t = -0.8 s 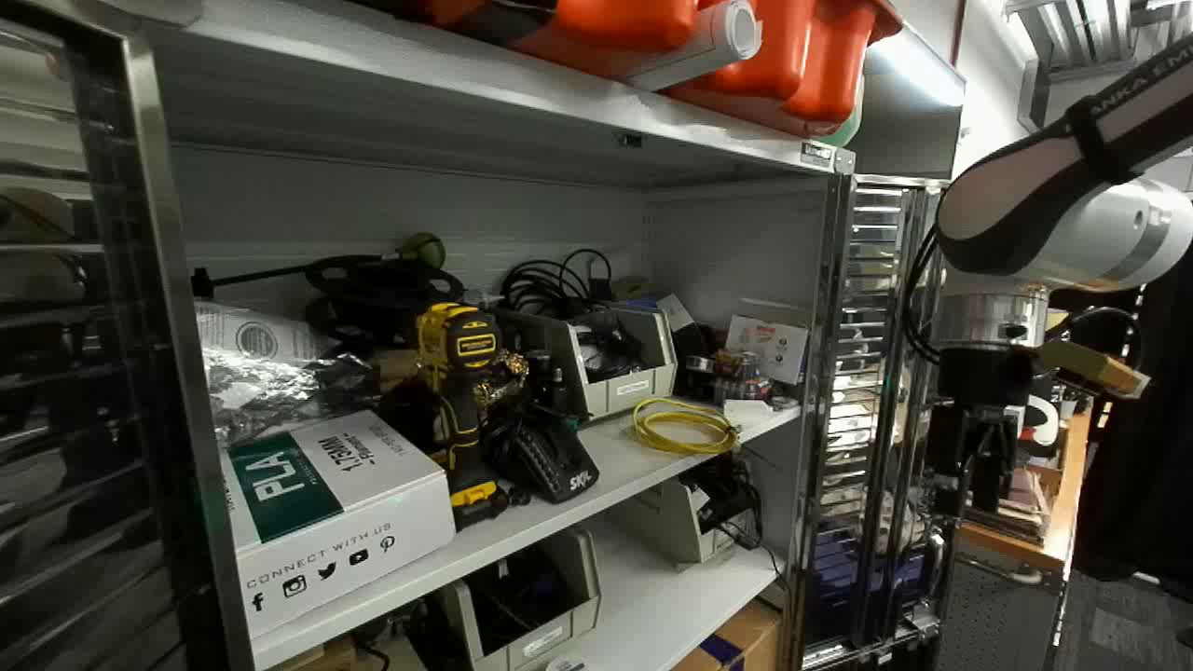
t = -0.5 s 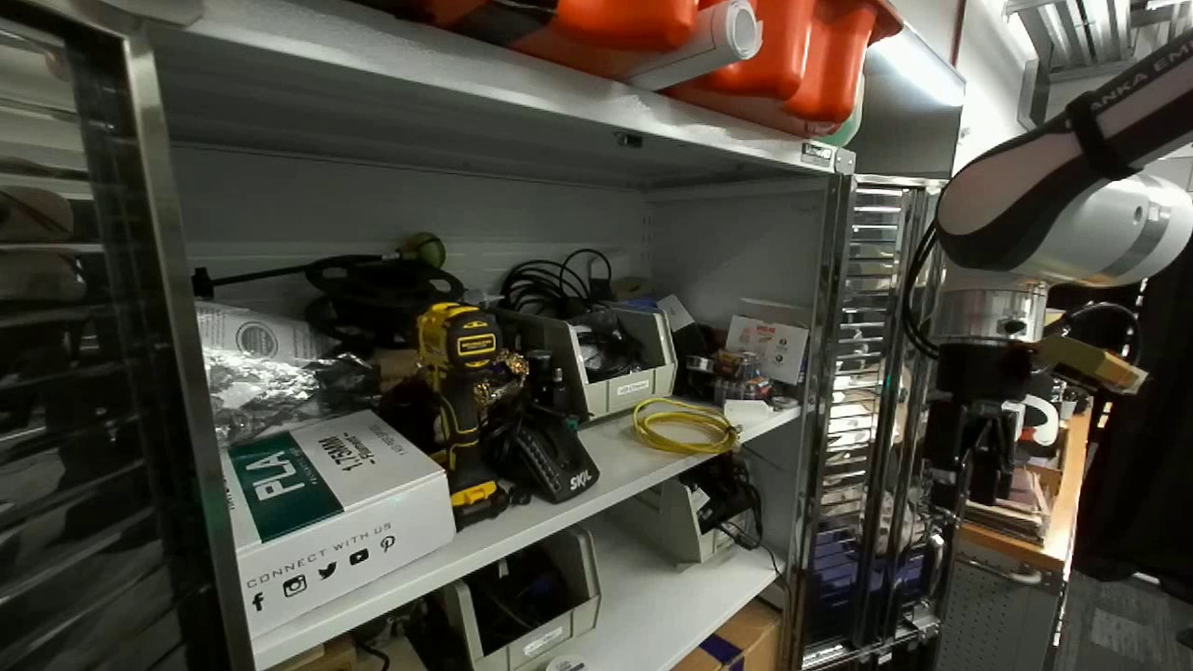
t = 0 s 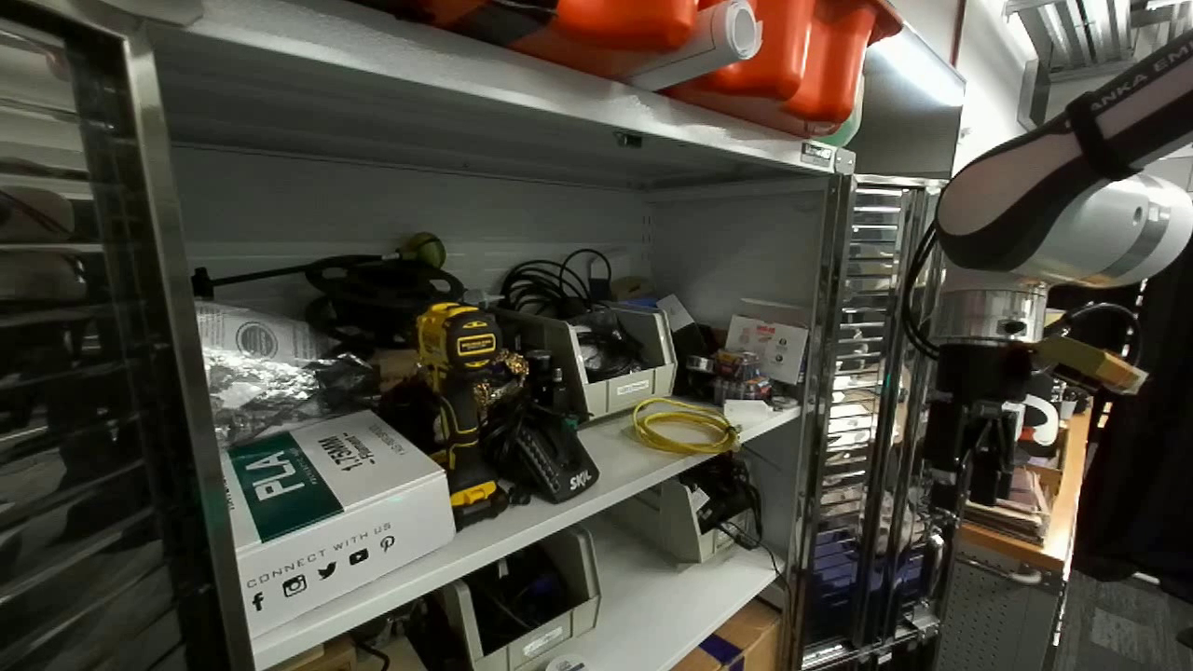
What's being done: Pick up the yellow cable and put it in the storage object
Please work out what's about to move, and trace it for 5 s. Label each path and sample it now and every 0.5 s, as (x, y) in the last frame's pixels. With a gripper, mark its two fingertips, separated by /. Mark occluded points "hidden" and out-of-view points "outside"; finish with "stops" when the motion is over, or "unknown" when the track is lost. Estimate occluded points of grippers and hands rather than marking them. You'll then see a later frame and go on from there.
coiled yellow cable: (686, 427) (686, 427) (686, 427) (686, 427) (689, 430) (699, 440) (704, 440) (716, 445) (742, 445) (759, 420) (719, 376)
gripper: (978, 504)/(944, 509) (924, 476)/(888, 478) (832, 445)/(795, 444) (772, 439)/(734, 438) (744, 438)/(707, 439) (739, 439)/(720, 441) (734, 437)/(726, 439) (744, 437)/(736, 440) (769, 444)/(761, 447) (792, 408)/(785, 412) (749, 366)/(742, 370)

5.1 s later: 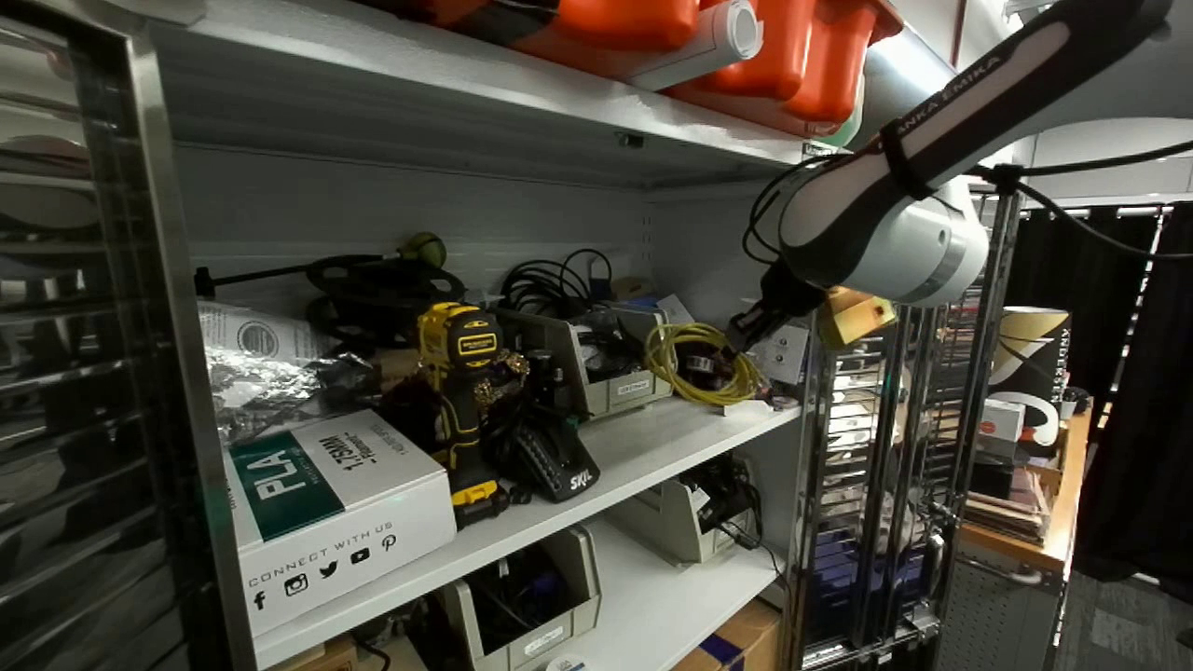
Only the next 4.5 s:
coiled yellow cable: (703, 363) (650, 313) (618, 319) (600, 305) (594, 316) (591, 334) stops
gripper: (733, 353)/(725, 356) (683, 309)/(675, 310) (654, 319)/(646, 320) (633, 300)/(624, 302) (635, 304)/(627, 306) (638, 304)/(615, 314) (632, 301)/(594, 314) (635, 314)/(596, 323) (679, 347)/(642, 354) (757, 380)/(724, 381)

